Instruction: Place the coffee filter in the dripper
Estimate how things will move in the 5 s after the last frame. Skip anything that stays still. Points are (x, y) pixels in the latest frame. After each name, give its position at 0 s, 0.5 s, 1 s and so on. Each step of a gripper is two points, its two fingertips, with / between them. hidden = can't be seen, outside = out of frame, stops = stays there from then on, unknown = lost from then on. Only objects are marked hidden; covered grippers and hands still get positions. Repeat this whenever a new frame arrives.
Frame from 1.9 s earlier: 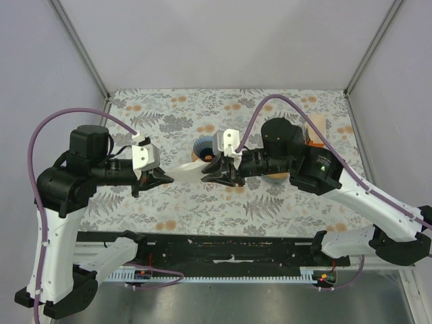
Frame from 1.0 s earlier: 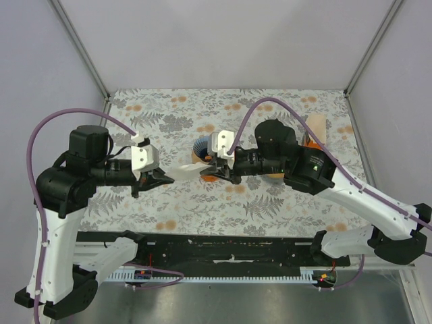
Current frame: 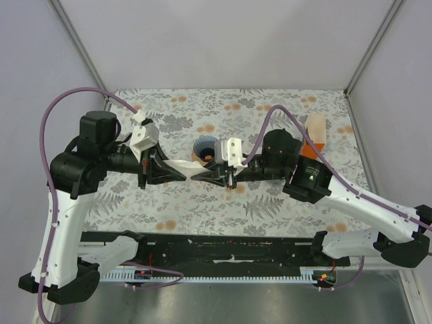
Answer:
white paper coffee filter: (183, 168) (177, 183) (171, 195) (168, 194) (167, 193) (168, 193) (168, 193) (165, 190) (161, 186) stops
robot's left gripper: (186, 177)/(186, 177) (169, 185)/(169, 185) (165, 194)/(165, 194) (164, 194)/(164, 194) (164, 193)/(164, 193) (165, 193)/(165, 193) (164, 193)/(164, 193) (163, 184)/(163, 184) stops
robot's right gripper: (191, 177)/(191, 175) (196, 187)/(195, 168) (188, 204)/(186, 192) (178, 194)/(178, 191) (178, 193)/(178, 187) (176, 192)/(176, 188) (172, 195)/(171, 193) (173, 198)/(173, 198) (170, 201)/(170, 201) (160, 196)/(160, 193) (151, 192)/(151, 188)

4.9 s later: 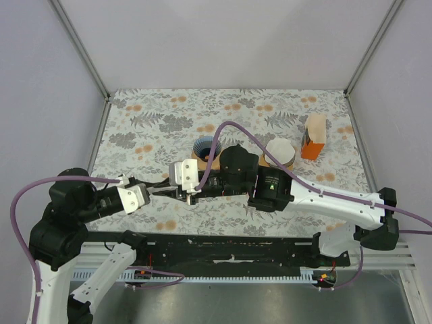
white paper coffee filter: (159, 189) (159, 186) (159, 182) (159, 181) (159, 180) (159, 181) (157, 184) (154, 185) (158, 167) (167, 133) (163, 126)
robot's left gripper: (164, 183)/(164, 183) (163, 184)/(163, 184) (163, 184)/(163, 184) (163, 184)/(163, 184) (163, 184)/(163, 184) (163, 184)/(163, 184) (162, 185)/(162, 185) (160, 184)/(160, 184) (156, 172)/(161, 184) (147, 151)/(165, 169) (154, 139)/(168, 142)
robot's right gripper: (153, 192)/(152, 187) (150, 188)/(150, 183) (150, 180)/(151, 175) (151, 185)/(151, 175) (148, 184)/(148, 171) (149, 188)/(148, 176) (151, 187)/(151, 175) (157, 181)/(158, 177) (162, 174)/(162, 174) (183, 130)/(183, 130) (181, 124)/(181, 124)

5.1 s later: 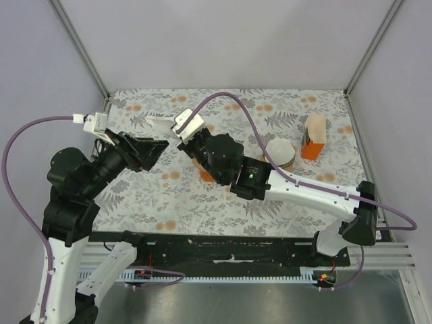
white paper coffee filter: (163, 126) (165, 134) (159, 139) (149, 147) (149, 154) (160, 152) (166, 149) (166, 149) (167, 146) (170, 142) (179, 142)
robot's left gripper: (154, 138)/(167, 140) (157, 139)/(163, 138) (159, 142)/(159, 142) (153, 146)/(153, 146) (149, 148)/(149, 148) (152, 142)/(153, 142) (151, 140)/(161, 142) (158, 147)/(158, 147) stops
robot's right gripper: (180, 124)/(180, 124) (174, 139)/(174, 139) (176, 137)/(176, 137) (151, 139)/(157, 132) (157, 137)/(157, 137) (162, 132)/(162, 132) (166, 133)/(166, 133) (170, 129)/(170, 129) (174, 130)/(176, 129) (175, 133)/(175, 133) (187, 129)/(187, 129)

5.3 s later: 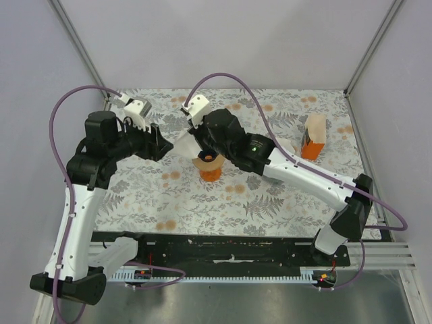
white paper coffee filter: (186, 145) (200, 132) (204, 143) (205, 144) (206, 141) (207, 140) (207, 142) stops
robot's left gripper: (159, 139)/(172, 145) (166, 131)/(180, 137) (174, 137)/(186, 141) (186, 136)/(198, 141) (193, 134)/(196, 135) (196, 134)/(197, 134) (191, 132)/(198, 135) (178, 124)/(191, 125) (183, 141)/(195, 139) (191, 140)/(195, 139) (193, 141)/(195, 141)
robot's right gripper: (194, 128)/(194, 128) (211, 121)/(211, 121) (213, 139)/(213, 139) (210, 144)/(214, 141) (208, 142)/(217, 135) (210, 132)/(217, 125) (206, 146)/(206, 146) (209, 151)/(209, 151) (208, 151)/(208, 151) stops

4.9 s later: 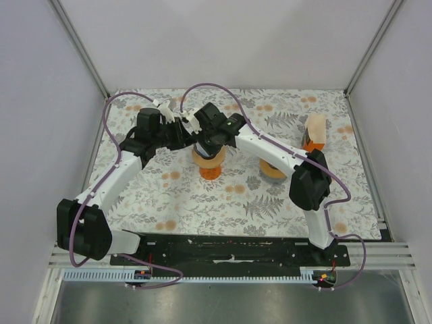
robot's right gripper: (205, 152)/(206, 152) (205, 144)/(205, 144) (206, 152)/(206, 152) (205, 153)/(205, 153) (204, 153)/(204, 153) (206, 143)/(206, 143) (211, 139)/(213, 137) (212, 140)/(221, 132) (210, 145)/(219, 137) (209, 146)/(219, 136) (207, 136)/(217, 124)

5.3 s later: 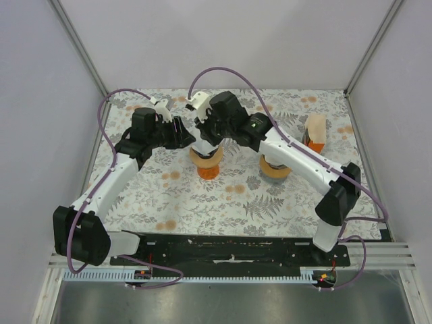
robot's left gripper: (186, 139)/(195, 139) (186, 139)/(195, 139) (185, 139)/(195, 139) (186, 136)/(196, 136) (193, 133)/(194, 133) (193, 136)/(193, 136) (190, 137)/(196, 138) (185, 135)/(199, 138) (180, 124)/(197, 128) (148, 117)/(168, 116) (124, 134)/(144, 130)
robot's right gripper: (202, 136)/(202, 135) (203, 148)/(203, 148) (201, 147)/(201, 147) (200, 148)/(200, 148) (200, 148)/(200, 148) (205, 141)/(205, 141) (211, 135)/(211, 135) (214, 136)/(214, 136) (220, 130)/(222, 128) (272, 121)/(297, 113) (330, 132)/(356, 140)

